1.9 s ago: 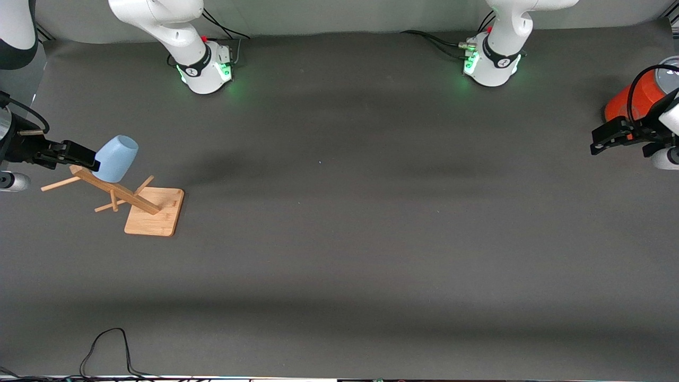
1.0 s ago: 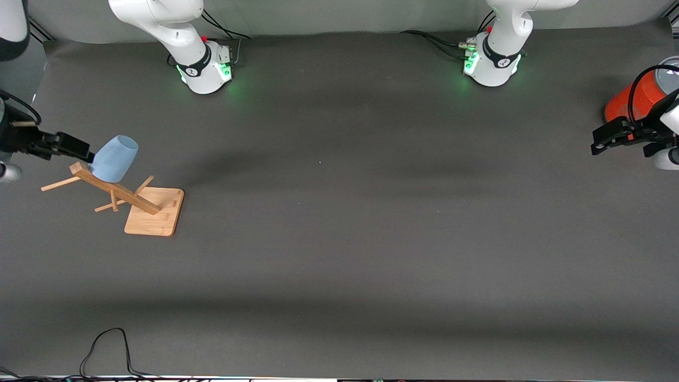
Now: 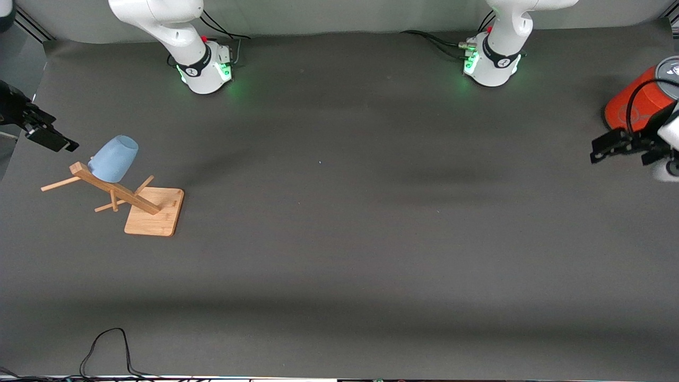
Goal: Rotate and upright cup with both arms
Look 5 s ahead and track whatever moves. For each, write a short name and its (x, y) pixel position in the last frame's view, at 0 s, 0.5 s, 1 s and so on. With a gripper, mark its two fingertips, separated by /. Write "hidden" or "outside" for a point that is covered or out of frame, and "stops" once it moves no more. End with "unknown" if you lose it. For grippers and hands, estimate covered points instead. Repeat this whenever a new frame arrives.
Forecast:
light blue cup: (115, 158) (115, 158) (115, 158) (115, 158) (119, 147) (123, 136) (175, 118) (259, 122) (337, 138) (372, 152) (378, 159)
robot's left gripper: (594, 162)/(641, 163) (571, 199)/(614, 202) stops
robot's right gripper: (54, 123)/(75, 148) (87, 137)/(103, 162) (103, 146)/(117, 169) (108, 152)/(121, 173) (109, 152)/(121, 171) (114, 132)/(127, 153) (166, 109)/(177, 132) (256, 114)/(263, 140) (332, 127)/(335, 153) (367, 141)/(368, 164) (373, 149)/(373, 170)

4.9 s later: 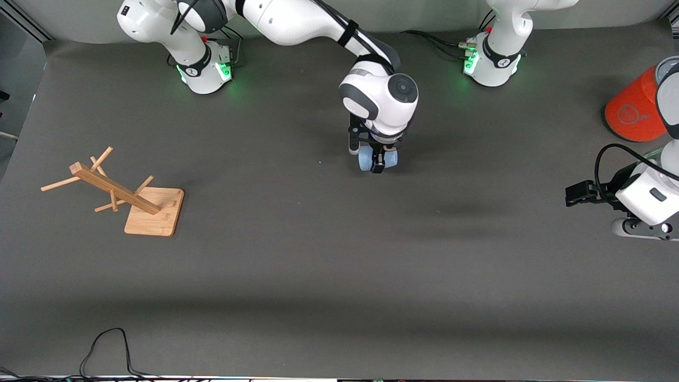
robot's left gripper: (569, 202)/(613, 206) (569, 202)/(613, 206) (569, 202)/(613, 206) (563, 202)/(607, 206) (533, 198)/(576, 206) (503, 192)/(546, 198) (423, 174)/(465, 174) (352, 159)/(382, 156) (347, 154)/(369, 154) (354, 159)/(371, 164) (360, 163)/(375, 172)
robot's right gripper: (373, 148)/(373, 170) (373, 153)/(373, 174) (375, 152)/(375, 176) (378, 149)/(377, 174) (357, 124)/(360, 153) (273, 123)/(285, 157) (147, 128)/(173, 158) (69, 140)/(103, 154) (50, 157)/(88, 160) (50, 170)/(90, 170) (49, 171)/(90, 170)

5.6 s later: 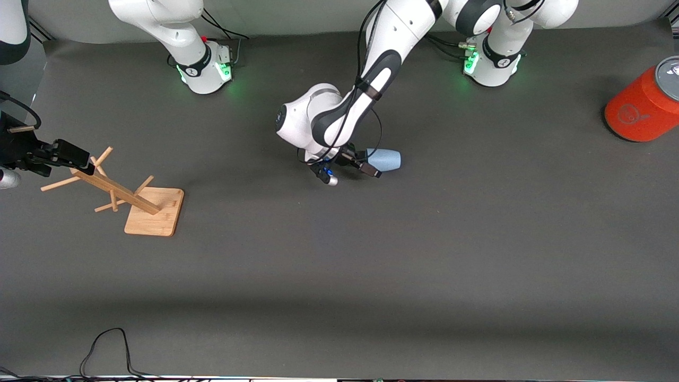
light blue cup: (383, 161) (384, 160) (389, 157) (399, 153) hidden hidden (380, 204) (368, 201) (361, 201) (357, 201) (353, 201)
robot's left gripper: (365, 163)/(379, 174) (373, 165)/(385, 176) (380, 169)/(382, 171) (393, 163)/(394, 164) (426, 173)/(427, 173) (422, 193)/(423, 193) (399, 210)/(401, 210) (380, 204)/(381, 204) (373, 203)/(374, 204) (371, 203)/(372, 203) (361, 202)/(384, 203)

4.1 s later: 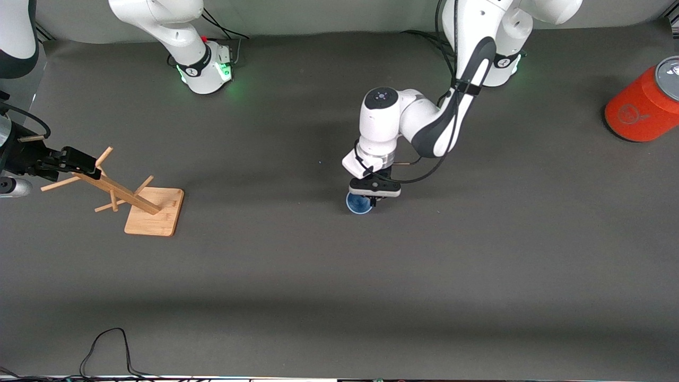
robot's left gripper: (372, 203)/(372, 203) (370, 204)/(373, 204) (360, 201)/(385, 202) (355, 194)/(384, 195) (361, 200)/(392, 198) (405, 211)/(442, 211) (509, 211)/(553, 210) (550, 207)/(595, 208) (569, 207)/(612, 209) (580, 177)/(623, 178) (586, 166)/(630, 166)

